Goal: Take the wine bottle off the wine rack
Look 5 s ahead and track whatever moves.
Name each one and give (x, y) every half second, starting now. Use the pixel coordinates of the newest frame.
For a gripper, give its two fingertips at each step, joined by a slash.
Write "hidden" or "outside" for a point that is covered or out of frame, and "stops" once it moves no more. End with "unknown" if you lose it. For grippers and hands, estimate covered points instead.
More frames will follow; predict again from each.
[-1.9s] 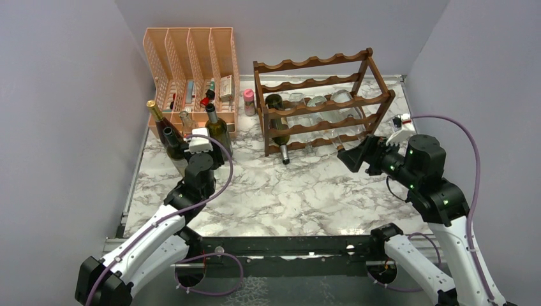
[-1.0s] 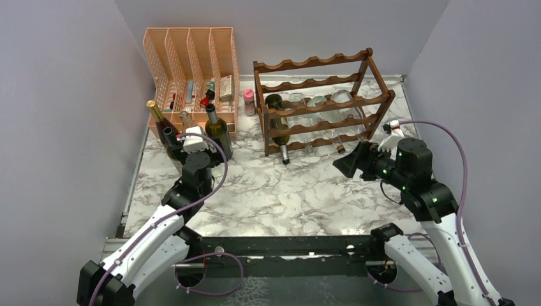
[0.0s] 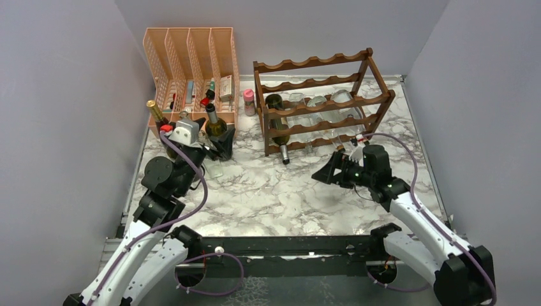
dark green wine bottle: (279, 125) (279, 125) (279, 125) (280, 126) (283, 129) (286, 132) (291, 144) (297, 156) (306, 169) (308, 180) (306, 187)
robot's left gripper: (206, 117)/(234, 127) (215, 130)/(241, 141) (217, 130)/(243, 142) (219, 130)/(243, 142) (219, 130)/(243, 142) (219, 130)/(243, 142) (221, 131)/(245, 143) (225, 132)/(248, 144) (232, 120)/(255, 132) (274, 141)/(292, 158) (320, 179)/(328, 207)
robot's right gripper: (313, 176)/(328, 179) (301, 173)/(315, 176) (283, 163)/(297, 166) (279, 152)/(289, 153) (282, 152)/(287, 153) (292, 162)/(297, 163) (299, 174)/(304, 174) (311, 186)/(316, 186) (322, 193)/(328, 194) (331, 193)/(337, 193) (330, 194)/(336, 193)

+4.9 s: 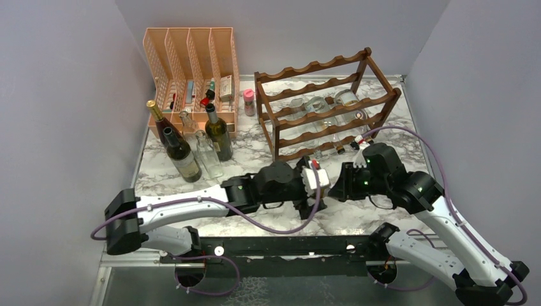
dark green wine bottle: (306, 187) (304, 188) (290, 186) (263, 179) (235, 172) (233, 163) (233, 158) stops
robot's left gripper: (316, 175)/(325, 203) (328, 184)/(330, 205) (330, 187)/(331, 197) (294, 174)/(299, 182) (232, 150)/(242, 153) (227, 139)/(236, 141) (227, 129)/(236, 130) (214, 129)/(241, 131) (214, 118)/(243, 125) (242, 131)/(264, 151) (240, 144)/(261, 164)
robot's right gripper: (330, 193)/(336, 193) (331, 197)/(337, 196) (330, 192)/(340, 190) (338, 152)/(357, 149) (334, 155)/(354, 153) (335, 155)/(355, 153) (338, 157)/(358, 156) (331, 163)/(351, 162) (319, 175)/(339, 176) (309, 182)/(329, 185) (316, 161)/(330, 166)

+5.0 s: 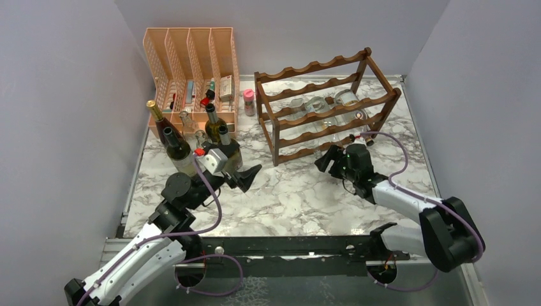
clear glass bottle: (305, 125) (305, 125) (304, 119) (306, 124) (310, 139) (313, 152) (315, 171) (321, 183) (327, 186) (320, 188) (293, 186)
robot's left gripper: (240, 144)/(261, 164) (233, 141)/(256, 159) (231, 140)/(254, 158) (233, 140)/(256, 157) (235, 141)/(257, 158) (248, 125)/(268, 147) (293, 152)/(305, 177) (322, 172)/(334, 197) (324, 173)/(335, 190) (319, 175)/(328, 189) (286, 173)/(299, 186)
robot's right gripper: (316, 162)/(331, 167) (312, 155)/(323, 159) (305, 146)/(312, 148) (311, 150)/(316, 152) (319, 167)/(325, 168) (329, 178)/(334, 179) (339, 174)/(346, 175) (339, 177)/(346, 177) (342, 176)/(348, 176) (339, 174)/(350, 174) (338, 154)/(354, 153)

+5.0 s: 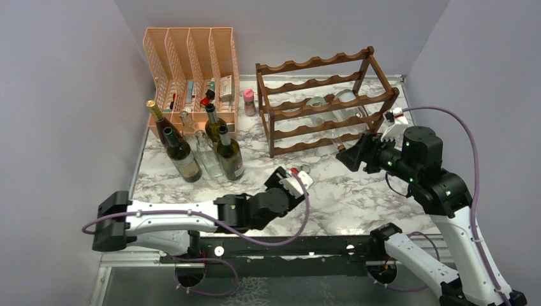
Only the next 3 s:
clear glass bottle: (292, 186) (242, 174) stops
robot's left gripper: (287, 173)/(299, 186) (238, 164)/(255, 170) (231, 168)/(247, 171) (232, 169)/(249, 172) (228, 166)/(255, 172) (223, 124)/(256, 135) (213, 49)/(251, 60)
robot's right gripper: (338, 154)/(354, 153) (332, 155)/(349, 155) (331, 155)/(347, 155) (331, 157)/(347, 157) (331, 154)/(348, 153) (352, 117)/(379, 112) (372, 77)/(407, 74)

